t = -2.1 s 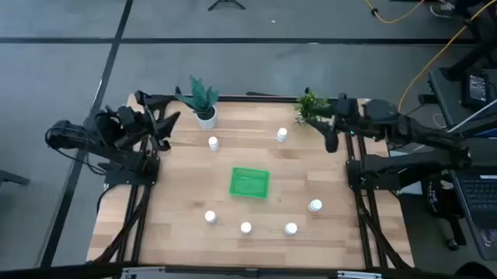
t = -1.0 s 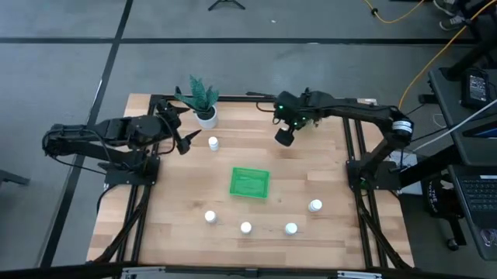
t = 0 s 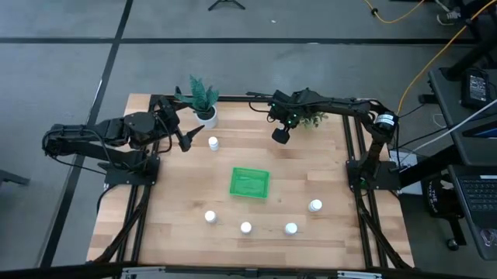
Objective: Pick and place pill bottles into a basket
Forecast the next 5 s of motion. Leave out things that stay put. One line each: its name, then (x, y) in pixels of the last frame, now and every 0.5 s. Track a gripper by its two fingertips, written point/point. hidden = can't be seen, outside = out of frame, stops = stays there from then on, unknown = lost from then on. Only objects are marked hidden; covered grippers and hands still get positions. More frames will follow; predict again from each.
white pill bottle: (282, 135) (282, 135) (282, 135) (277, 137) (266, 142) (256, 155) (260, 173) (258, 179) (260, 179) (262, 176) (264, 173)
robot's left gripper: (193, 104)/(205, 125) (193, 104)/(205, 125) (193, 104)/(205, 125) (193, 104)/(205, 125) (193, 104)/(205, 125) (196, 107)/(206, 129) (203, 112)/(211, 135) (201, 110)/(210, 132) stops
robot's right gripper: (279, 136)/(286, 124) (279, 140)/(286, 128) (280, 139)/(285, 130) (280, 138)/(283, 133) (269, 146)/(271, 140) (257, 155)/(259, 147) (265, 178)/(266, 169) (262, 185)/(263, 177) (266, 182)/(267, 174) (267, 181)/(268, 174) (269, 178)/(271, 171)

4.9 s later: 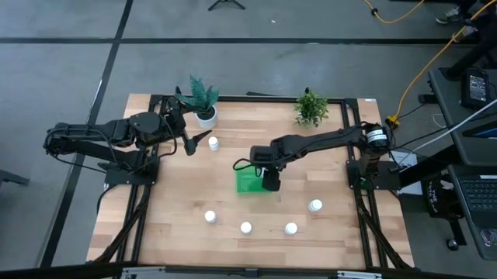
robot's left gripper: (203, 107)/(212, 129) (204, 108)/(212, 131) (204, 108)/(212, 131) (204, 108)/(212, 131) (203, 109)/(212, 131) (193, 122)/(200, 143) (210, 128)/(213, 147) (213, 131)/(218, 149) (216, 138)/(219, 150) (217, 143)/(219, 149) (227, 141)/(228, 148)
robot's right gripper: (268, 176)/(269, 169) (269, 177)/(270, 170) (269, 176)/(271, 168) (270, 178)/(273, 166) (265, 170)/(268, 156) (280, 122)/(291, 109) (288, 129)/(299, 117) (283, 126)/(293, 111) stops

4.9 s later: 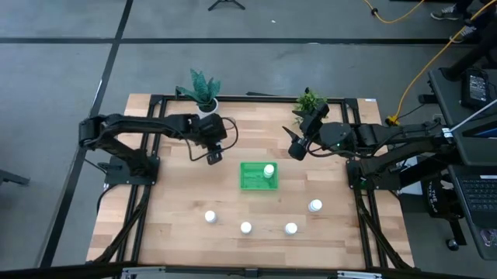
white pill bottle: (217, 143) (236, 150) (255, 156) (261, 161) (261, 164) (262, 166) stops
robot's left gripper: (222, 144)/(224, 150) (244, 136)/(244, 145) (261, 151)/(261, 159) (262, 158)/(262, 166) (260, 160)/(260, 168) (263, 163)/(262, 170) (264, 164)/(263, 171) (265, 164)/(264, 172) (266, 164)/(265, 172) (263, 155)/(262, 168) (233, 122)/(238, 138)
robot's right gripper: (283, 127)/(292, 112) (283, 127)/(292, 112) (291, 126)/(300, 111) (305, 119)/(315, 104) (305, 120)/(314, 105) (305, 121)/(315, 106) (305, 121)/(315, 106) (305, 121)/(315, 106) (305, 121)/(315, 106) (305, 122)/(314, 107) (313, 167)/(315, 151)

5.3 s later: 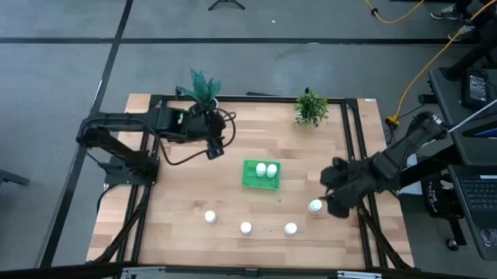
white pill bottle: (210, 217) (210, 217) (210, 217) hidden hidden hidden hidden hidden hidden (241, 169) (248, 167)
robot's left gripper: (217, 121)/(224, 137) (206, 171)/(204, 186) (206, 188)/(204, 204) (214, 201)/(217, 216) (206, 208)/(213, 226) (210, 208)/(215, 225) (211, 211)/(213, 221) (216, 207)/(218, 215) (235, 177)/(236, 186) (240, 164)/(241, 172) (247, 162)/(248, 170)
robot's right gripper: (320, 199)/(322, 183) (312, 201)/(319, 188) (299, 165)/(309, 154) (292, 145)/(301, 130) stops

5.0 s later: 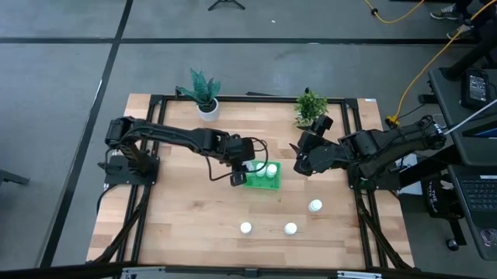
robot's left gripper: (247, 162)/(248, 170) (249, 166)/(250, 173) (250, 162)/(250, 170) (249, 163)/(250, 171) (251, 160)/(251, 168) (251, 162)/(251, 169) (252, 164)/(252, 173) (252, 160)/(253, 172) (252, 153)/(252, 170) (240, 135)/(244, 154) (240, 144)/(241, 164)
robot's right gripper: (290, 144)/(298, 128) (291, 144)/(298, 128) (291, 144)/(298, 128) (291, 144)/(298, 128) (291, 144)/(298, 128) (291, 144)/(298, 128) (291, 144)/(299, 128) (291, 144)/(299, 128) (304, 165)/(307, 149) (332, 215)/(333, 199) (317, 209)/(323, 194)

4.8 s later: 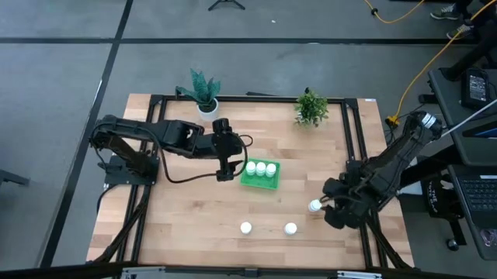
white pill bottle: (315, 205) (315, 205) (315, 205) hidden hidden hidden hidden (276, 177) hidden hidden hidden
robot's left gripper: (241, 141)/(243, 160) (237, 150)/(237, 170) (236, 152)/(236, 171) (236, 151)/(236, 171) (236, 154)/(235, 173) (236, 154)/(235, 173) (236, 154)/(235, 173) (236, 150)/(236, 170) (232, 147)/(234, 164) stops
robot's right gripper: (322, 209)/(327, 195) (315, 209)/(322, 195) (313, 212)/(321, 198) (310, 212)/(318, 198) (311, 214)/(318, 203) (309, 213)/(313, 205) (302, 205)/(305, 198) (278, 180)/(281, 173) (268, 183)/(270, 175) stops

